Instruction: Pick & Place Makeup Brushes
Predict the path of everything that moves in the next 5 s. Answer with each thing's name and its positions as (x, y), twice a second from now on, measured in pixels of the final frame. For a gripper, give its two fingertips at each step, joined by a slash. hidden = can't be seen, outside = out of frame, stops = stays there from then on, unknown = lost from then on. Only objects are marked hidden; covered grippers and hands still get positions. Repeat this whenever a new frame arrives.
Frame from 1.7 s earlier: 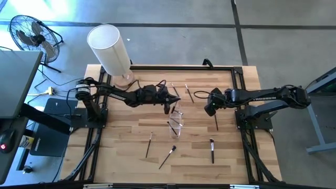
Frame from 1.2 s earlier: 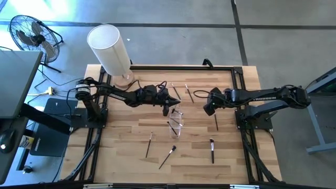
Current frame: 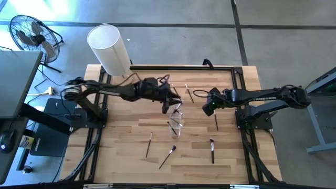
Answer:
thin black makeup brush: (216, 120) (216, 120) (216, 120) (216, 120) (216, 120) (216, 120) (215, 120) (212, 119) (192, 111) (177, 111) (174, 117)
robot's left gripper: (181, 98)/(181, 102) (160, 109)/(160, 109) (145, 108)/(145, 108) (143, 107)/(143, 107) (143, 107)/(143, 107) (143, 106)/(143, 106) (143, 106)/(143, 106) (143, 107)/(143, 107) (143, 109)/(143, 109) (143, 109)/(143, 109) (143, 105)/(144, 109)
robot's right gripper: (209, 103)/(211, 102) (205, 102)/(205, 102) (215, 107)/(215, 107) (214, 113)/(216, 112) (213, 106)/(216, 106) (214, 108)/(216, 108) (213, 110)/(216, 109) (210, 109)/(210, 109) (193, 99)/(193, 99) (176, 105)/(176, 105) (171, 115)/(172, 112)

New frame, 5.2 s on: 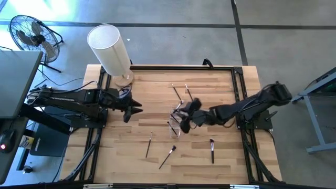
thin makeup brush with silver ferrule: (149, 145) (149, 145) (149, 145) (149, 145) (149, 144) (153, 148) hidden (181, 123) (179, 125) (178, 128) (178, 129)
robot's left gripper: (142, 106)/(143, 110) (146, 117)/(149, 121) (147, 127)/(152, 129) (149, 131)/(153, 133) (152, 130)/(153, 130) (158, 135)/(158, 135) (173, 123)/(173, 123) (183, 115)/(183, 115) (180, 115)/(180, 115) (180, 119)/(181, 120) (178, 115)/(180, 121)
robot's right gripper: (176, 114)/(178, 110) (203, 115)/(205, 114) (209, 119)/(209, 118) (209, 120)/(210, 119) (209, 120)/(210, 119) (209, 120)/(210, 119) (209, 120)/(210, 119) (209, 121)/(209, 120) stops

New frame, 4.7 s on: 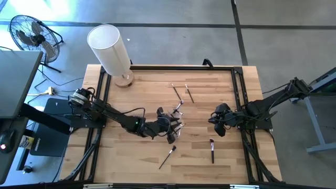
thick angled makeup brush: (212, 151) (212, 151) (212, 151) (212, 151) (205, 138) (199, 126) (190, 112) (179, 99) (177, 104) (176, 107) (176, 108)
robot's left gripper: (180, 119)/(181, 122) (167, 112)/(169, 117) (145, 116)/(145, 116) (138, 116)/(138, 117) (137, 117)/(137, 117) (137, 117)/(137, 117) (139, 112)/(139, 112) (141, 109)/(141, 109) stops
robot's right gripper: (208, 121)/(209, 121) (207, 122)/(207, 122) (209, 129)/(209, 129) (211, 140)/(215, 139) (210, 145)/(213, 145) (207, 136)/(207, 136) (191, 100)/(191, 100) (178, 92)/(178, 92) (174, 102)/(174, 101) (175, 103)/(176, 98) (176, 110)/(177, 105)

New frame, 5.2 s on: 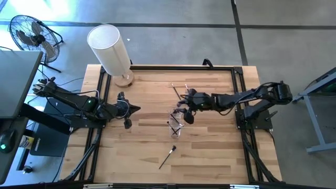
thin makeup brush with silver tip: (190, 93) (190, 93) (190, 93) (190, 93) (190, 93) (192, 92) (193, 96) (186, 106) (174, 112) (173, 117) (173, 119)
robot's left gripper: (141, 108)/(141, 108) (141, 108)/(141, 108) (141, 108)/(141, 108) (141, 108)/(141, 108) (140, 107)/(140, 107) (140, 108)/(140, 108) (139, 111)/(139, 111) (139, 111)/(139, 111) (139, 113)/(139, 113) (145, 117)/(145, 121) (158, 124)/(160, 129)
robot's right gripper: (176, 110)/(178, 103) (175, 95)/(178, 89) (184, 85)/(186, 84) (185, 84)/(186, 83) (185, 86)/(187, 85) (189, 90)/(189, 90) (198, 92)/(198, 92) (189, 93)/(189, 93) (173, 108)/(173, 108) (173, 115)/(173, 114) (181, 120)/(181, 114)

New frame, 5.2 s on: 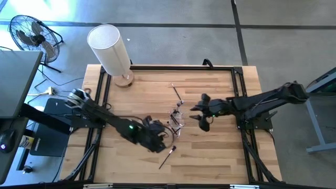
long makeup brush with fluffy head: (167, 157) (167, 157) (168, 157) (169, 158) (166, 161) (169, 148) (175, 133) (177, 131) (178, 129) stops
robot's left gripper: (163, 129)/(165, 134) (173, 141)/(177, 145) (173, 146)/(176, 149) (172, 150)/(173, 152) (175, 156)/(175, 156) (175, 139)/(175, 139) (179, 129)/(179, 129) (176, 119)/(176, 119) (178, 121)/(178, 124) (175, 113)/(177, 124) (150, 102)/(150, 105)
robot's right gripper: (189, 117)/(190, 111) (204, 112)/(205, 108) (206, 112)/(206, 108) (206, 113)/(206, 109) (207, 114)/(207, 110) (208, 114)/(208, 110) (208, 115)/(208, 111) (208, 115)/(208, 111) (207, 109)/(208, 106) (205, 103)/(207, 100) (194, 98)/(196, 95)

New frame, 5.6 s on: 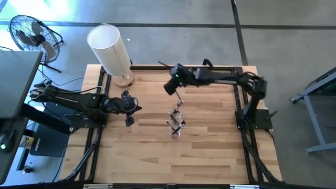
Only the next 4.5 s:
slim makeup brush with pale tip: (176, 91) (176, 91) (176, 91) (176, 91) (176, 92) (181, 93) (197, 107) (198, 122) (199, 128) (200, 127)
robot's right gripper: (169, 83)/(172, 81) (175, 85)/(178, 83) (177, 93)/(179, 92) (176, 94)/(178, 92) (178, 96)/(180, 94) (186, 97)/(186, 97) (199, 110)/(199, 110) (201, 128)/(201, 128) (202, 129)/(203, 129) (201, 123)/(205, 121)

